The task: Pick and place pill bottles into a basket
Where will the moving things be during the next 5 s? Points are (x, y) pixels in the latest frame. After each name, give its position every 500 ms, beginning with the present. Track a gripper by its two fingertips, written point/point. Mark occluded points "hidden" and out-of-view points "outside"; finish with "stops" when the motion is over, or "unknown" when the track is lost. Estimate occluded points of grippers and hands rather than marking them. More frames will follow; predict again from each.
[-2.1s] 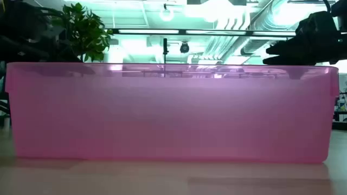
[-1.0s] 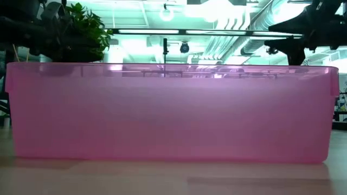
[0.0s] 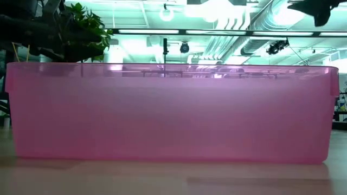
robot's right gripper: outside/(286, 6) outside (287, 1)/(289, 8) (303, 3)/(302, 14) outside/(268, 10) (257, 47)/(256, 56) (246, 82)/(251, 86) (238, 77)/(241, 79) (243, 97)/(249, 99) (229, 106)/(232, 110) (213, 96)/(211, 100)

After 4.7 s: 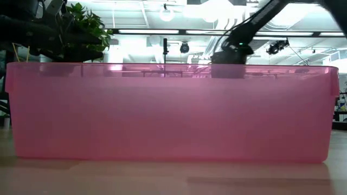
robot's right gripper: (226, 103)/(228, 108) (208, 94)/(203, 97) (197, 93)/(190, 93) (185, 91)/(181, 91) (185, 91)/(184, 92) (192, 91)/(186, 93) (200, 106)/(190, 106) (194, 108)/(184, 107) (189, 107)/(180, 106) (186, 107)/(177, 106) (189, 117)/(181, 116)

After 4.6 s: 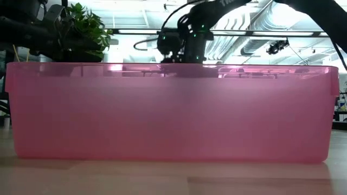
white pill bottle: hidden hidden hidden hidden hidden (178, 40) (178, 25) (182, 28) (190, 54) (195, 75) (201, 76)
robot's left gripper: (101, 59)/(100, 45) (101, 59)/(100, 45) (101, 59)/(100, 45) (101, 59)/(100, 45) (101, 59)/(100, 45) (101, 59)/(100, 44) (101, 57)/(98, 42) (101, 57)/(98, 42) (100, 57)/(97, 42) (100, 56)/(96, 40) (101, 54)/(96, 38)
robot's right gripper: (188, 111)/(179, 111) (189, 117)/(181, 116) (187, 117)/(182, 116) (192, 114)/(187, 113) (193, 89)/(191, 91) (180, 46)/(179, 55) (177, 16)/(175, 32) (183, 12)/(181, 30) (186, 65)/(184, 77) (203, 74)/(199, 82) (206, 73)/(201, 81)

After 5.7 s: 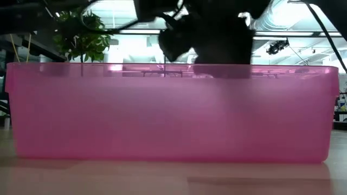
pink plastic basket: (172, 112) (203, 113) stops
robot's left gripper: (95, 18)/outside (94, 21)/(85, 2) (93, 20)/outside (93, 21)/(84, 1) (93, 27)/(84, 8) (93, 31)/(84, 12) (93, 32)/(84, 13) (93, 32)/(84, 13) stops
robot's right gripper: (247, 97)/(238, 101) (209, 111)/(205, 114) (218, 108)/(211, 114) (214, 78)/(209, 88) (176, 60)/(180, 65) (171, 68)/(180, 73) (172, 77)/(182, 83) (176, 91)/(186, 95) (176, 96)/(186, 100) (176, 103)/(186, 106) (175, 113)/(185, 115)

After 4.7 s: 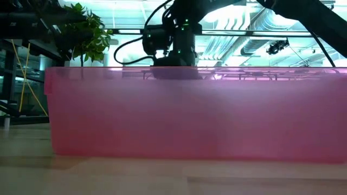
white pill bottle: hidden hidden hidden hidden hidden (184, 71) (176, 62) (175, 36) (208, 38) (253, 82) hidden
robot's right gripper: (177, 108)/(187, 111) (175, 113)/(185, 115) (179, 113)/(184, 114) (186, 112)/(191, 113) (185, 84)/(189, 87) (184, 67)/(187, 71) (176, 59)/(179, 66) (171, 27)/(172, 42) (210, 29)/(208, 46) (256, 73)/(248, 83) (207, 98)/(206, 102)

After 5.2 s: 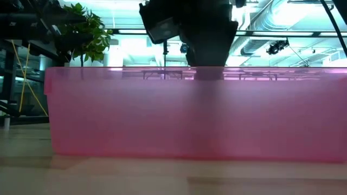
robot's right gripper: (204, 97)/(204, 102) (203, 95)/(208, 101) (205, 94)/(210, 102) (197, 56)/(201, 67) (163, 38)/(173, 44) (149, 58)/(165, 64) (154, 79)/(174, 84) (153, 82)/(174, 87) (152, 91)/(174, 95) (151, 107)/(174, 108) (148, 106)/(170, 108)

